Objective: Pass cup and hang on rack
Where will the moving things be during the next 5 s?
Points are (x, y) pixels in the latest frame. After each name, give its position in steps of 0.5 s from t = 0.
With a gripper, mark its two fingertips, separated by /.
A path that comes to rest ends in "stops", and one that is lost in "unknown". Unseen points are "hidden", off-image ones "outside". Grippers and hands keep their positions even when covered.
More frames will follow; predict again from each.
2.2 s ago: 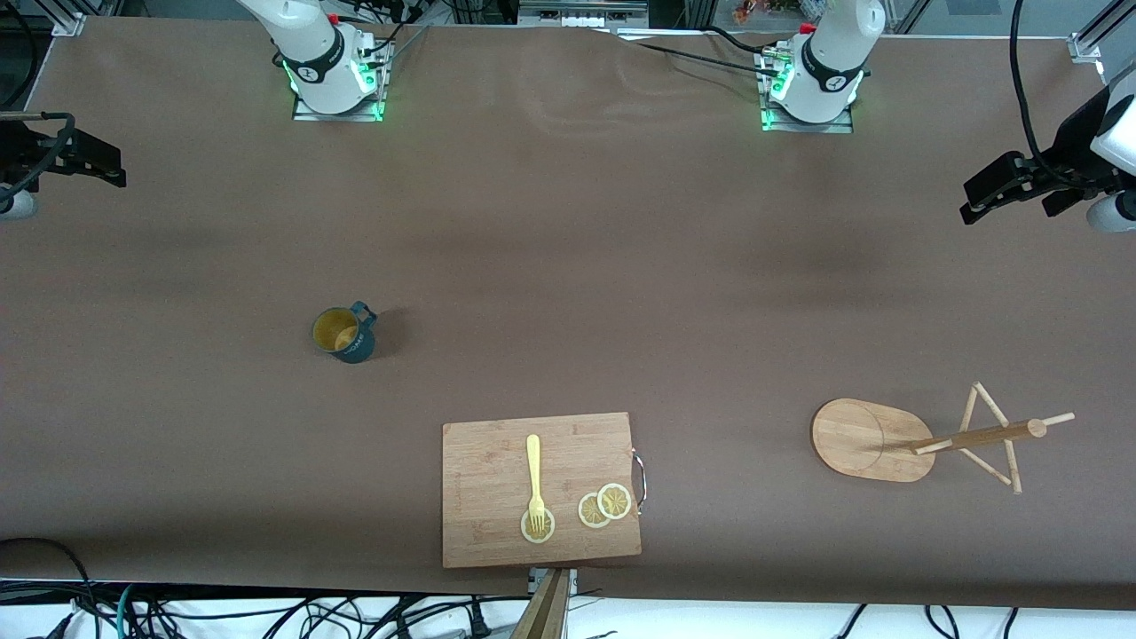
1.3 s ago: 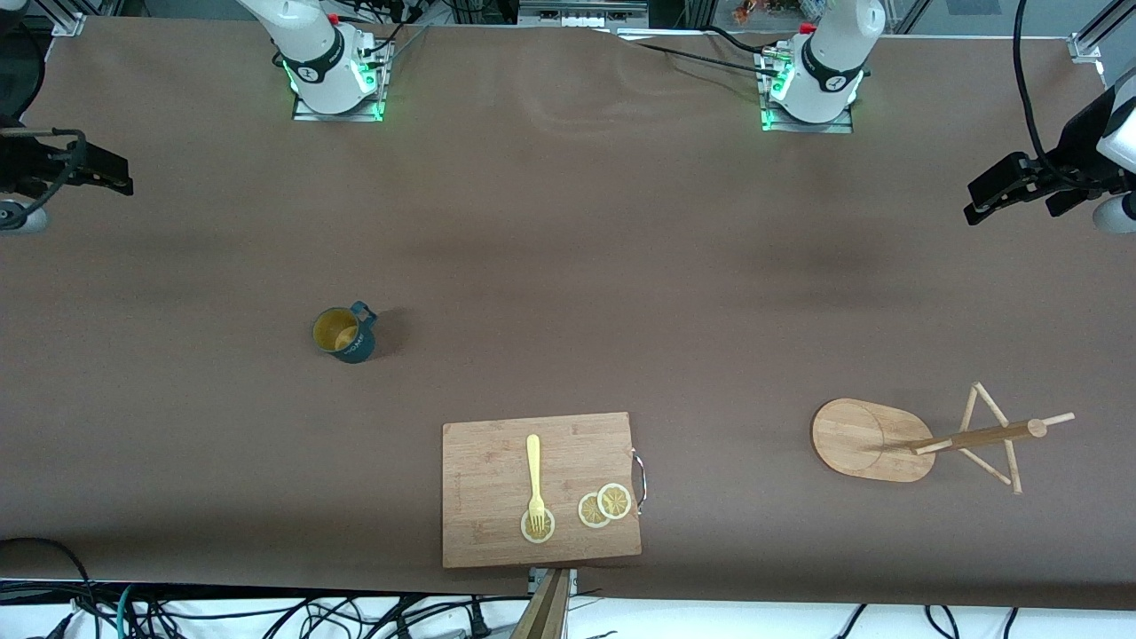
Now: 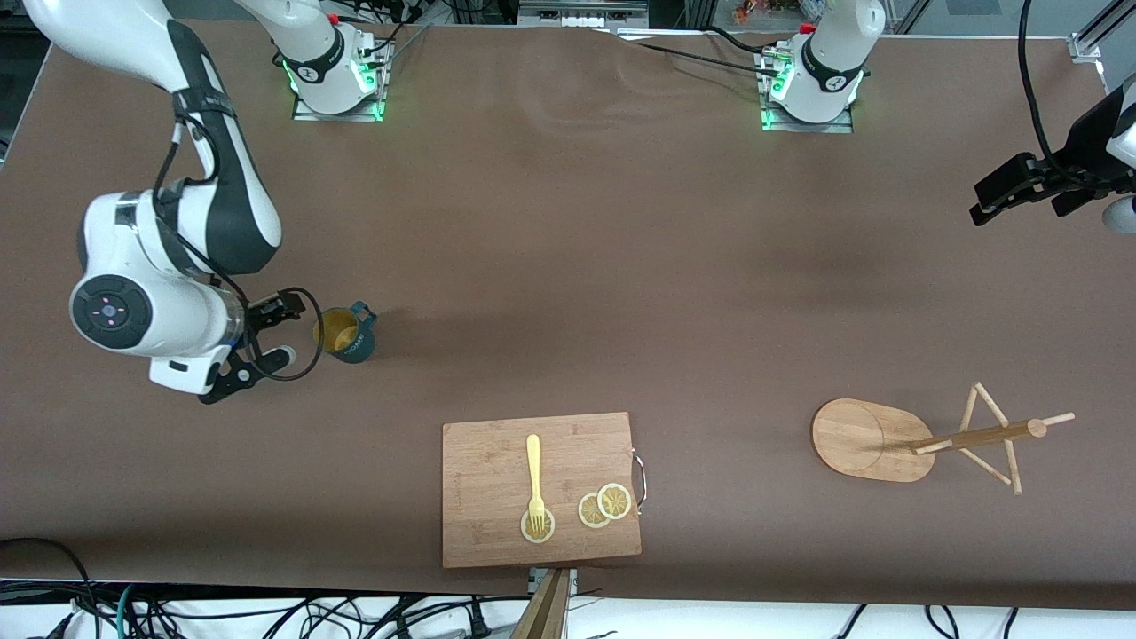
teal cup with yellow interior: (346, 334) (346, 334) (346, 334) (349, 335) (364, 339) (436, 331) (543, 303) (628, 269) (642, 264) (654, 259) (659, 257)
robot's left gripper: (976, 217)/(1050, 208) (976, 217)/(1051, 208) (976, 217)/(1051, 208) (976, 217)/(1051, 208) (977, 217)/(1051, 208) (978, 217)/(1052, 208) (978, 217)/(1052, 208) (982, 217)/(1065, 206) (986, 215)/(1069, 204) (1010, 217)/(1090, 213) (964, 265)/(1029, 267)
robot's right gripper: (241, 341)/(292, 315) (278, 354)/(322, 326) (292, 363)/(334, 334) (310, 363)/(334, 345) (329, 357)/(331, 356) (401, 343)/(403, 342) (514, 299)/(517, 299) (604, 265)/(606, 265) (625, 256)/(627, 256) (628, 256)/(642, 255) (573, 247)/(625, 243)

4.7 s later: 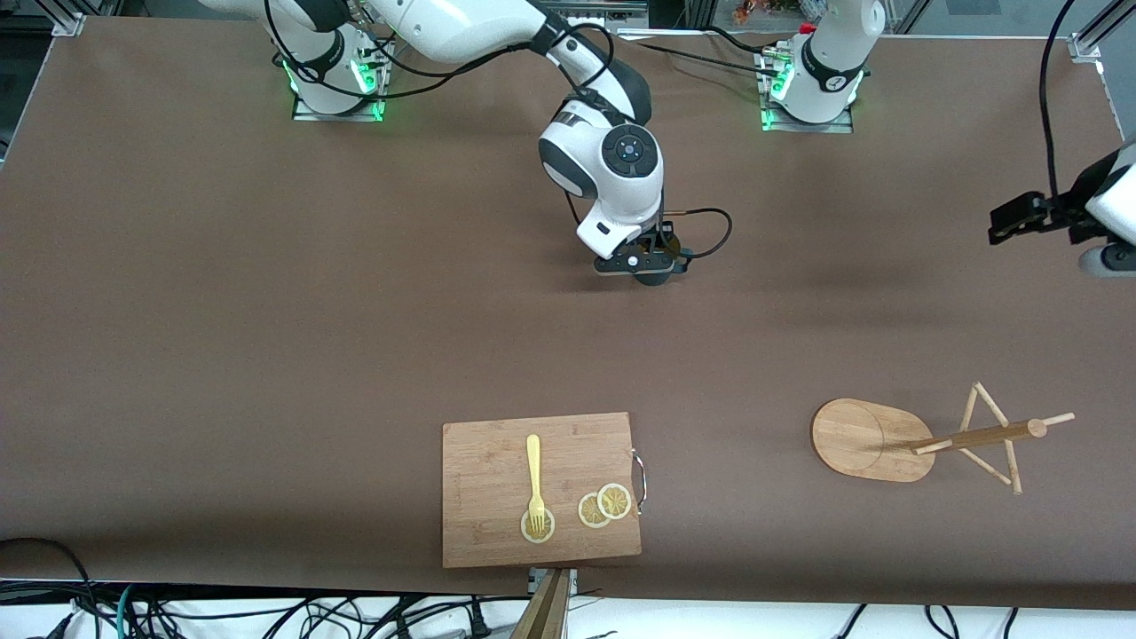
robot's left gripper: (994, 235)/(1067, 234) (936, 277)/(996, 280) (894, 272)/(944, 289) (883, 264)/(913, 302) (839, 265)/(848, 312) (794, 263)/(790, 313) (738, 257)/(727, 303) (703, 250)/(690, 292) (690, 243)/(675, 282) (674, 254)/(670, 265) (679, 262)/(676, 270)
robot's right gripper: (616, 254)/(645, 252) (529, 253)/(585, 246) (320, 301)/(387, 294) (114, 271)/(192, 274) (4, 191)/(85, 200) (21, 165)/(100, 172) (12, 165)/(90, 171) (16, 168)/(94, 172) stops

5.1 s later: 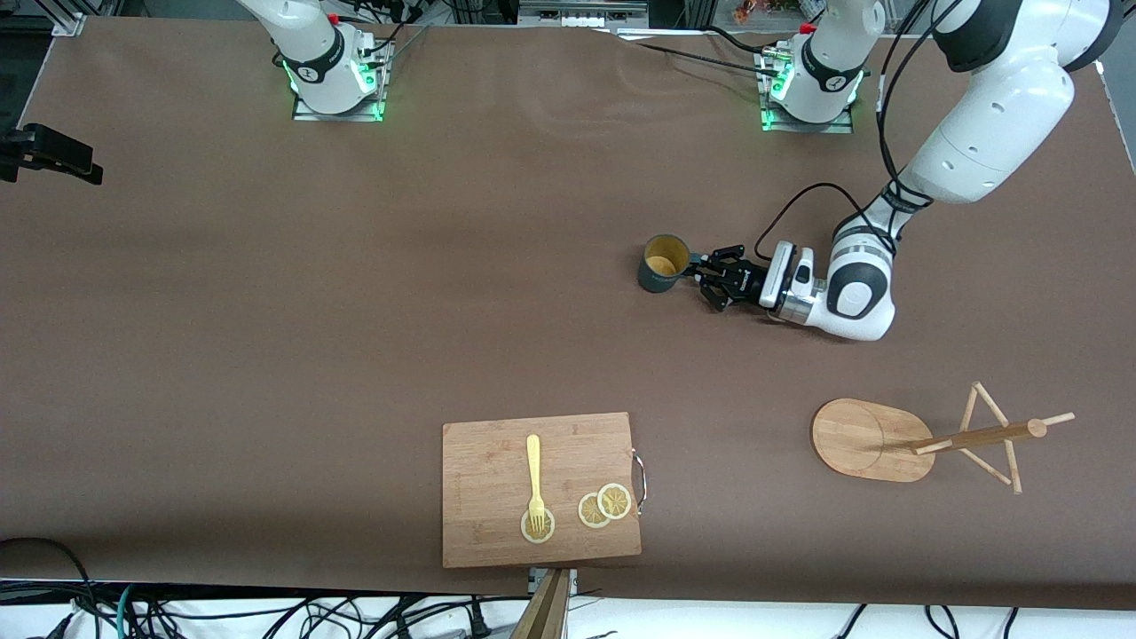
teal cup with yellow interior: (666, 263) (751, 271) (841, 268) (886, 282) (929, 297) (950, 318) (957, 336) (963, 355) (972, 369) (976, 372) (983, 378)
robot's left gripper: (685, 261)/(682, 270) (766, 264)/(764, 274) (862, 252)/(858, 262) (912, 254)/(906, 263) (956, 272)/(948, 280) (973, 295)/(964, 301) (974, 313)/(964, 318) (996, 328)/(983, 332) (1002, 342)/(989, 345) (1005, 347)/(992, 350) (1011, 351)/(998, 352)

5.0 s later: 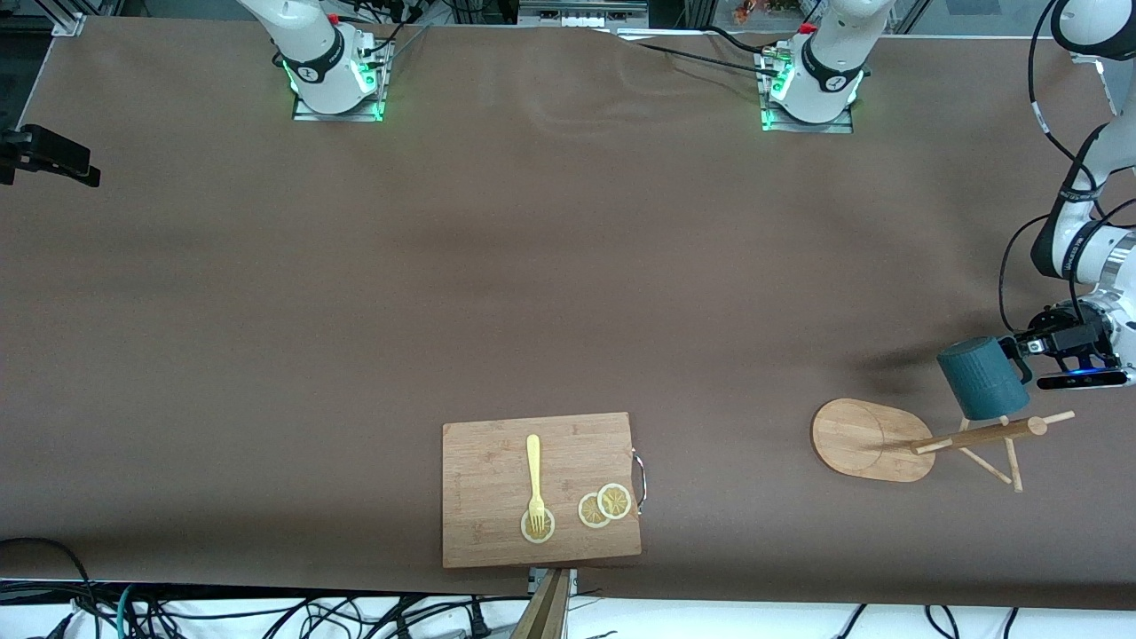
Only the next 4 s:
teal cup with yellow interior: (983, 378) (986, 386) (980, 391) (969, 396) stops
robot's left gripper: (1013, 351)/(1000, 353) (1013, 362)/(1000, 363) (1018, 366)/(996, 368) (1054, 368)/(999, 371) (1077, 353)/(1031, 361) (1088, 311)/(1070, 328) (1059, 239)/(1081, 265) (966, 186)/(1032, 210) (951, 182)/(1026, 198)

